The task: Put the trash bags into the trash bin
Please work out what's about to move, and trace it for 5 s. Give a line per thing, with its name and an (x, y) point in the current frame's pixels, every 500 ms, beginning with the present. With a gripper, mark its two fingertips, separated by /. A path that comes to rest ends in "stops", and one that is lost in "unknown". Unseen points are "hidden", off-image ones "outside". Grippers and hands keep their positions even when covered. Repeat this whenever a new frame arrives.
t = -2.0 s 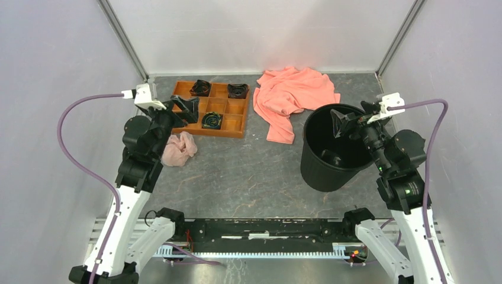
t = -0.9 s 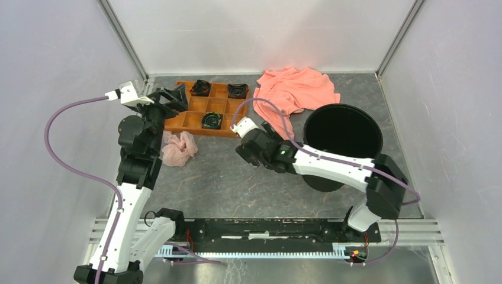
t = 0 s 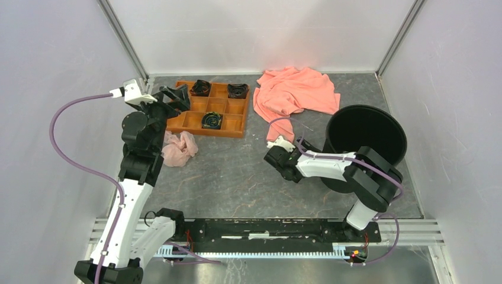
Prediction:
pink plastic trash bag: (179, 149) (179, 149) (179, 149) (180, 149) (181, 149) (191, 148) (207, 134) (215, 136) (217, 139) (222, 139) (217, 145)
robot's left gripper: (163, 91)/(184, 84) (166, 92)/(187, 85) (172, 109)/(191, 99) (156, 157)/(173, 142) (169, 159)/(182, 150) (189, 150)/(189, 150) (198, 141)/(198, 141) (206, 143)/(206, 143) stops
robot's right gripper: (307, 166)/(320, 151) (259, 147)/(276, 133) (246, 144)/(264, 131) (246, 144)/(264, 130) (244, 149)/(260, 133) (234, 157)/(248, 139) (236, 162)/(250, 144) (222, 146)/(236, 132) (243, 146)/(245, 145) (251, 141)/(252, 140) (222, 132)/(238, 118)

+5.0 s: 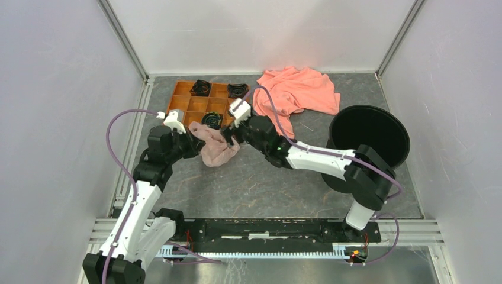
pink plastic trash bag: (217, 145) (215, 146) (216, 147) (219, 146) (210, 137) (209, 146) (212, 157) (215, 169) (218, 168) (221, 160) (224, 158)
robot's left gripper: (204, 142)/(204, 142) (210, 144)/(210, 144) (210, 143)/(210, 143) (216, 144)/(216, 144) (216, 144)/(216, 144) (193, 135)/(193, 135) (192, 143)/(192, 143) (202, 152)/(202, 152) (209, 146)/(209, 146) (211, 144)/(211, 144) (213, 145)/(213, 145)
robot's right gripper: (221, 132)/(237, 117) (229, 139)/(232, 136) (249, 133)/(252, 130) (228, 148)/(237, 135) (232, 144)/(232, 144) (243, 149)/(244, 148) (247, 174)/(259, 159) (255, 174)/(274, 158) (226, 189)/(242, 174) (221, 176)/(234, 169) (225, 168)/(232, 164)

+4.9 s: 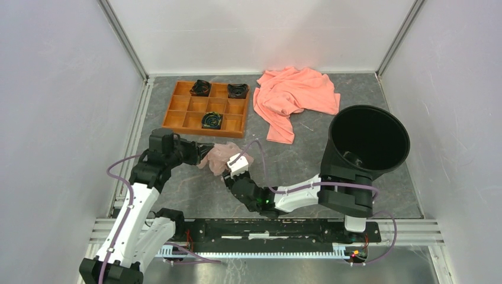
pink plastic trash bag: (224, 158) (223, 157) (222, 156) (231, 155) (239, 157) (233, 160) (233, 172) (243, 164) (250, 161) stops
robot's left gripper: (213, 144)/(213, 144) (212, 145)/(212, 145) (209, 144)/(218, 127) (189, 145)/(207, 140) (219, 164)/(224, 160) (217, 149)/(217, 149) (216, 151)/(216, 151) (214, 146)/(225, 137) (202, 178)/(210, 170) (211, 176)/(219, 169) (215, 171)/(215, 171)
robot's right gripper: (225, 172)/(234, 167) (226, 163)/(233, 160) (232, 163)/(232, 163) (242, 164)/(242, 164) (248, 164)/(248, 164) (254, 177)/(254, 177) (259, 177)/(259, 177) (273, 149)/(273, 149) (282, 151)/(282, 151) (282, 155)/(282, 155) (280, 158)/(286, 152)

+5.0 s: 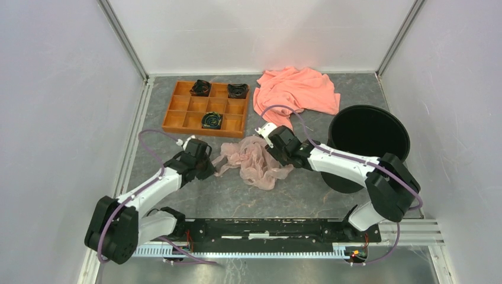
pink plastic trash bag: (251, 161) (242, 161) (238, 160) (237, 159) (234, 151) (230, 128) (225, 104) (227, 119) (235, 130) (246, 142) (250, 114)
robot's left gripper: (215, 171)/(215, 171) (201, 173)/(201, 173) (196, 174)/(196, 174) (197, 178)/(197, 178) (200, 178)/(200, 178) (202, 176)/(202, 176) (197, 52)/(197, 52) (207, 170)/(207, 170) (153, 91)/(153, 91) (201, 159)/(201, 159) (136, 124)/(136, 124)
robot's right gripper: (280, 158)/(286, 152) (272, 158)/(285, 147) (267, 157)/(281, 151) (261, 148)/(276, 143) (264, 161)/(268, 160) (272, 151)/(272, 151) (272, 51)/(272, 51) (277, 166)/(277, 166) (320, 91)/(320, 91) (269, 170)/(269, 170) (282, 114)/(282, 114)

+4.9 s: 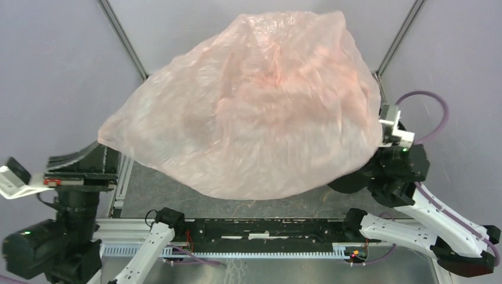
pink plastic trash bag: (253, 109) (230, 145) (214, 88) (204, 124) (241, 136) (201, 135) (196, 144) (195, 154) (188, 155) stops
black trash bin: (366, 148) (366, 148) (366, 148) (366, 148) (366, 148) (366, 148) (366, 148) (366, 148) (366, 148) (364, 149) (337, 144)
robot's left gripper: (126, 120)/(126, 120) (189, 144)/(189, 144) (171, 128)/(171, 128) (157, 116)/(157, 116) (206, 158)/(206, 158) (175, 141)/(175, 141) (160, 148)/(160, 148) (171, 137)/(171, 137) (169, 139)/(169, 139) stops
robot's right gripper: (289, 110)/(289, 110) (261, 170)/(261, 170) (260, 134)/(260, 134) (258, 120)/(258, 120) (264, 170)/(264, 170) (258, 143)/(258, 143) (232, 166)/(233, 165) (260, 151)/(276, 135) (313, 142)/(340, 132) (323, 148)/(328, 146) (299, 152)/(299, 152)

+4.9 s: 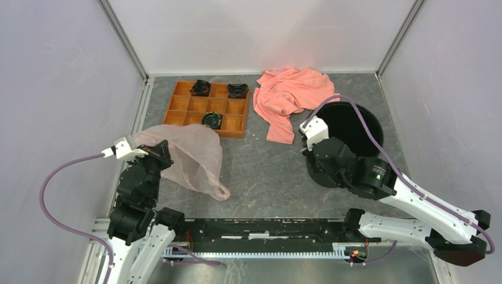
pink plastic trash bag: (187, 155) (187, 155) (187, 155) (186, 155) (186, 155) (177, 158) (187, 151) (234, 127) (261, 116) (277, 108) (284, 108)
black trash bin: (344, 144) (287, 141) (279, 141) stops
robot's left gripper: (165, 140)/(165, 140) (165, 139)/(165, 139) (165, 139)/(165, 139) (163, 140)/(163, 140) (163, 140)/(163, 140) (153, 140)/(153, 140) (144, 81)/(144, 81) (252, 42)/(252, 42) (266, 15)/(266, 15) (315, 29)/(315, 29) (310, 16)/(310, 16)
robot's right gripper: (305, 152)/(305, 152) (260, 155)/(260, 155) (252, 161)/(262, 148) (207, 185)/(216, 165) (221, 195)/(231, 178) (213, 175)/(213, 175) (266, 130)/(266, 130) (305, 125)/(305, 125) (346, 93)/(346, 93) (349, 104)/(349, 104) (345, 100)/(345, 100)

